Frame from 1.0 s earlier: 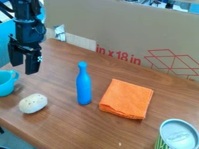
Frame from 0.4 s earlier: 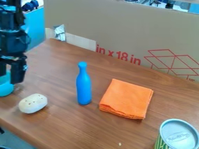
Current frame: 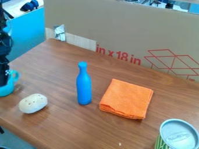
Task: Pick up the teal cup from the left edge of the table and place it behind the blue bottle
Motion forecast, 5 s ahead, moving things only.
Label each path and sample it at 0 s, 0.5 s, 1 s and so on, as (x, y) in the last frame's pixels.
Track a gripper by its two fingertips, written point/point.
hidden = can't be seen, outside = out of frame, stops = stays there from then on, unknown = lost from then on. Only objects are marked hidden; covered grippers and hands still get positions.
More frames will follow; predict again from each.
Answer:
teal cup: (3, 83) (3, 83) (3, 83) (3, 83) (2, 81) (10, 67) (43, 60) (49, 54) (50, 55) (51, 56) (51, 56)
black robot gripper: (0, 80)/(1, 86) (0, 82)/(7, 87) (0, 83)/(11, 90) (1, 84)/(11, 91) (1, 85)/(6, 89) (12, 72)/(15, 74) (47, 63)/(49, 65) (53, 57)/(57, 60) (52, 57)/(61, 61) (48, 54)/(62, 60) (30, 55)/(45, 64)

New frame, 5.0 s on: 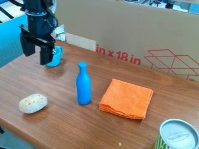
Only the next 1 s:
black robot gripper: (30, 55)/(45, 64) (33, 62)/(49, 71) (34, 63)/(50, 72)

